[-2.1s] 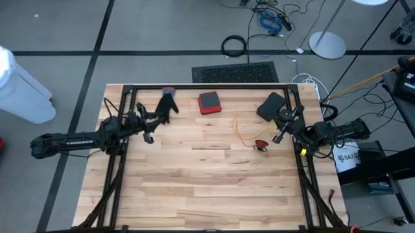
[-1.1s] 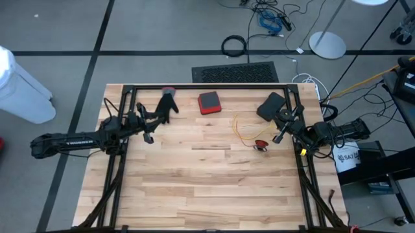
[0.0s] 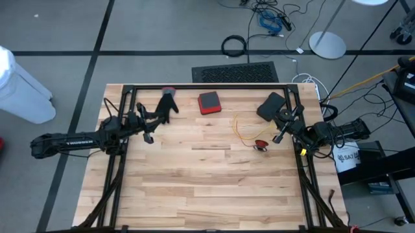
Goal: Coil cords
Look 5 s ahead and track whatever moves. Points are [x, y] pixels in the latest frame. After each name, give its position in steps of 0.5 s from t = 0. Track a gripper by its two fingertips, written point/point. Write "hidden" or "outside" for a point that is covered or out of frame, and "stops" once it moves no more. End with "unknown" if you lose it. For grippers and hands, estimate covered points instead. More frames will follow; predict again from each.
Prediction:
robot's right gripper: [270, 113]/[270, 112] [270, 113]/[270, 112] [270, 113]/[270, 112] [270, 113]/[270, 112] [270, 113]/[270, 112] [270, 113]/[270, 112] [270, 113]/[270, 112] [270, 113]/[270, 112] [272, 111]/[273, 110] [305, 114]/[305, 113] [272, 109]/[272, 107]

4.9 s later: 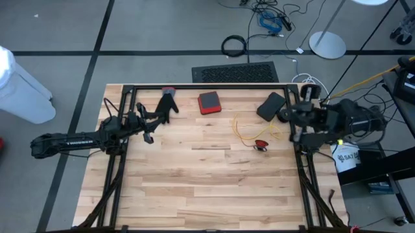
robot's left gripper: [164, 114]/[165, 119] [164, 114]/[165, 119] [164, 114]/[165, 119] [164, 114]/[165, 119] [164, 114]/[165, 119] [164, 114]/[165, 119] [165, 117]/[165, 123] [161, 118]/[160, 125] [200, 116]/[200, 123] [203, 132]/[202, 138] [195, 145]/[195, 150]
robot's right gripper: [282, 109]/[283, 108] [250, 120]/[250, 119] [246, 135]/[246, 134] [220, 124]/[221, 123] [250, 94]/[251, 93] [226, 103]/[227, 102] [247, 122]/[247, 120] [240, 141]/[240, 140] [224, 132]/[225, 131] [250, 116]/[251, 115] [241, 115]/[241, 114]

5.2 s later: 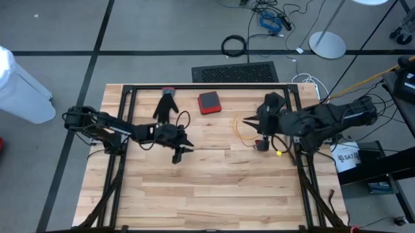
robot's left gripper: [194, 147]/[193, 152] [200, 142]/[198, 148] [190, 117]/[191, 123] stops
robot's right gripper: [245, 121]/[245, 120] [262, 126]/[262, 125] [273, 130]/[273, 129] [277, 130]/[278, 130] [264, 133]/[264, 132] [261, 137]/[261, 137] [260, 138]/[261, 137] [261, 126]/[262, 126] [270, 117]/[271, 116] [274, 120]/[277, 118] [275, 119]/[278, 118]

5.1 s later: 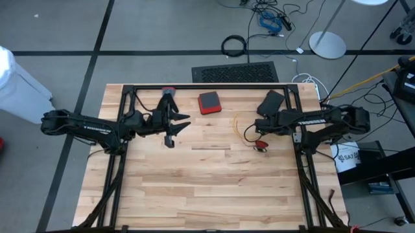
black tape roll: hidden hidden hidden hidden hidden hidden [263, 121] [243, 127] [224, 132] [217, 131] [214, 129]
yellow cord: [253, 130] [253, 130] [253, 130] [253, 130] [253, 130] [252, 130] [248, 132] [242, 138] [236, 143] [228, 145] [224, 146]
red wire spool: [261, 146] [261, 146] [261, 146] [261, 146] [261, 148] [264, 153] stops
robot's left gripper: [190, 117]/[191, 123] [190, 117]/[191, 123] [190, 117]/[191, 123] [190, 117]/[191, 123] [190, 117]/[191, 123] [190, 117]/[191, 123] [190, 117]/[191, 123] [190, 117]/[191, 123] [191, 118]/[192, 125] [199, 124]/[200, 130] [207, 126]/[208, 131]
robot's right gripper: [278, 119]/[281, 117] [280, 118]/[285, 116] [280, 117]/[286, 115] [284, 117]/[287, 116] [285, 119]/[285, 119] [285, 121]/[285, 121] [266, 123]/[266, 123] [247, 127]/[247, 127] [229, 131]/[229, 131] [221, 130]/[221, 130] [220, 127]/[220, 127]

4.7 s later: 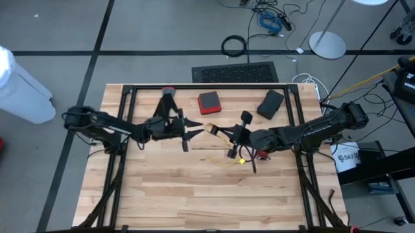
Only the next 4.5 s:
black tape roll: [214, 130] [214, 129] [214, 128] [214, 126] [215, 124] [215, 122] [213, 121] [213, 120] [217, 124] [222, 130]
robot's left gripper: [203, 125]/[204, 131] [208, 128]/[209, 134] [211, 133]/[211, 139] [214, 127]/[215, 132] [213, 127]/[214, 131] [214, 129]/[214, 130] [222, 135]/[222, 135] [222, 137]/[222, 137] stops
robot's right gripper: [220, 128]/[220, 128] [220, 127]/[220, 127] [219, 126]/[219, 126] [220, 123]/[220, 123] [222, 121]/[222, 121] [223, 120]/[223, 120] [219, 118]/[219, 118] [218, 120]/[218, 120] [223, 123]/[223, 123] [228, 130]/[228, 130]

